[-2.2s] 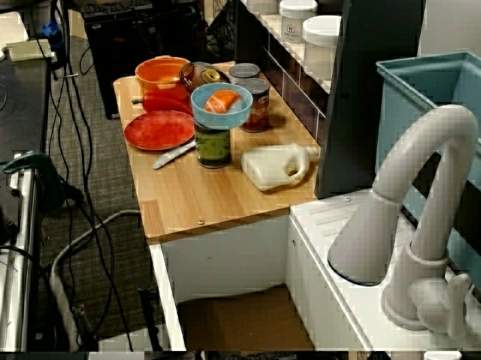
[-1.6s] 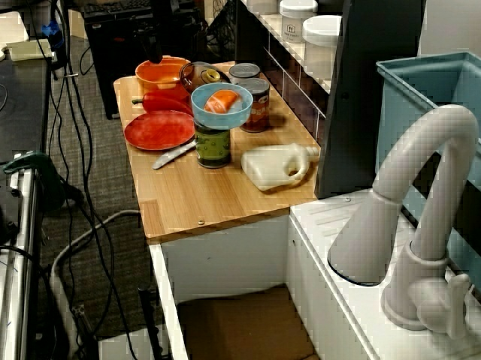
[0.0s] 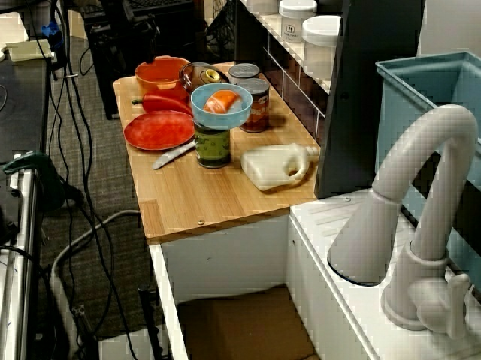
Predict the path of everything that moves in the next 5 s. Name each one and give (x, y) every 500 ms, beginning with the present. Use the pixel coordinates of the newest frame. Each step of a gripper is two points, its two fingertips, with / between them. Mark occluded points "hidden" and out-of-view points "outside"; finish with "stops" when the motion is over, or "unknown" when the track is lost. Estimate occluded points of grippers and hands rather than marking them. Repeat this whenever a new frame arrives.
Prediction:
orange pot: (164, 79) (167, 78) (171, 78) (175, 76) (181, 72) (175, 41) (175, 31) (174, 30) (177, 33) (183, 44) (176, 42)
glass lid with yellow knob: (204, 79) (206, 79) (208, 78) (211, 75) (215, 70) (225, 83) stops
black robot gripper: (118, 73)/(149, 62) (133, 83)/(164, 75) (141, 90)/(173, 81) (147, 90)/(171, 82) (154, 86)/(166, 79) (146, 56)/(156, 51) (145, 46)/(155, 42) (143, 44)/(154, 41) (144, 46)/(155, 44) (151, 53)/(160, 53) (146, 47)/(154, 49)

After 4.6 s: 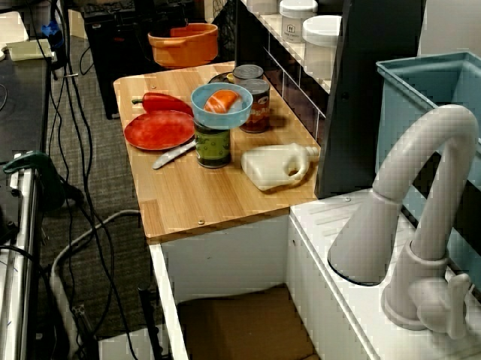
orange pot: (184, 46) (174, 42) (163, 41) (153, 44) (146, 62) (144, 72) (151, 75) (162, 81) (179, 101) (186, 116) (183, 119)
black robot gripper: (152, 54)/(161, 55) (144, 47)/(152, 49) (135, 44)/(142, 47) (126, 47)/(133, 51) (121, 63)/(128, 68) (119, 72)/(127, 78) (126, 76)/(134, 82) (138, 84)/(146, 90) (155, 105)/(164, 112) (162, 121)/(172, 128) (159, 124)/(169, 131)

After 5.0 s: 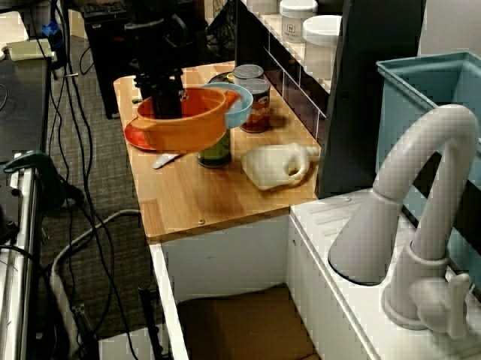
orange pot: (183, 119) (176, 133) (171, 143) (166, 153) (165, 164) (170, 173) (173, 180) (174, 182) (175, 185) stops
black robot gripper: (159, 124)/(169, 131) (154, 137)/(164, 144) (149, 145)/(160, 152) (145, 154)/(155, 161) (145, 164)/(155, 172) (148, 172)/(158, 179) (148, 174)/(160, 181) (144, 168)/(161, 176) (139, 162)/(162, 170) (135, 152)/(162, 161) (131, 130)/(158, 137)

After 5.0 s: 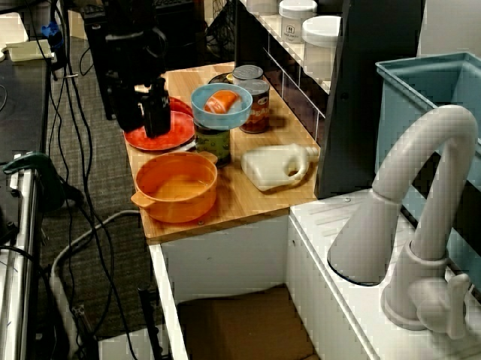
black robot gripper: (131, 130)/(158, 137) (135, 100)/(164, 101) (155, 94)/(186, 95) (175, 88)/(208, 89) (182, 86)/(216, 87) (188, 89)/(222, 90) (195, 95)/(229, 97) (200, 99)/(234, 101) (204, 104)/(238, 106) (206, 107)/(240, 111) (208, 107)/(235, 111)

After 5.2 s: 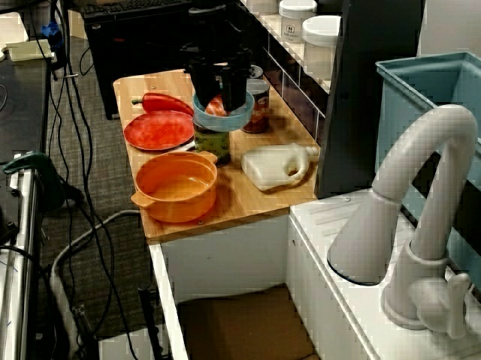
light blue bowl: (223, 109) (218, 107) (216, 107) (229, 137) stops
salmon sushi piece: (223, 106) (218, 105) (218, 104) (264, 148) (274, 143) stops
green can: (212, 140) (204, 137) (199, 135) stops
white plastic jug: (277, 166) (277, 166) (277, 166) (287, 171) stops
black robot gripper: (209, 107)/(233, 111) (202, 99)/(224, 102) (197, 87)/(219, 88) (192, 76)/(215, 76) (186, 71)/(207, 71) (177, 72)/(198, 71) (172, 70)/(193, 68) (171, 66)/(192, 64) (171, 73)/(191, 71) (169, 84)/(189, 82) (159, 89)/(180, 88)

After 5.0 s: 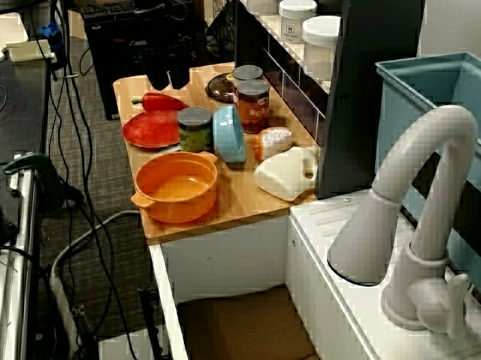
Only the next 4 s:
red chili pepper: (164, 103) (164, 103) (164, 103) (164, 103) (165, 103) (166, 102) (167, 100) (168, 95) (170, 89)
black robot gripper: (159, 89)/(180, 88) (148, 82)/(174, 82) (154, 75)/(171, 80) (162, 74)/(166, 83) (158, 83)/(164, 94) (153, 92)/(162, 105) (152, 96)/(160, 110) (154, 93)/(161, 106) (156, 90)/(162, 102)

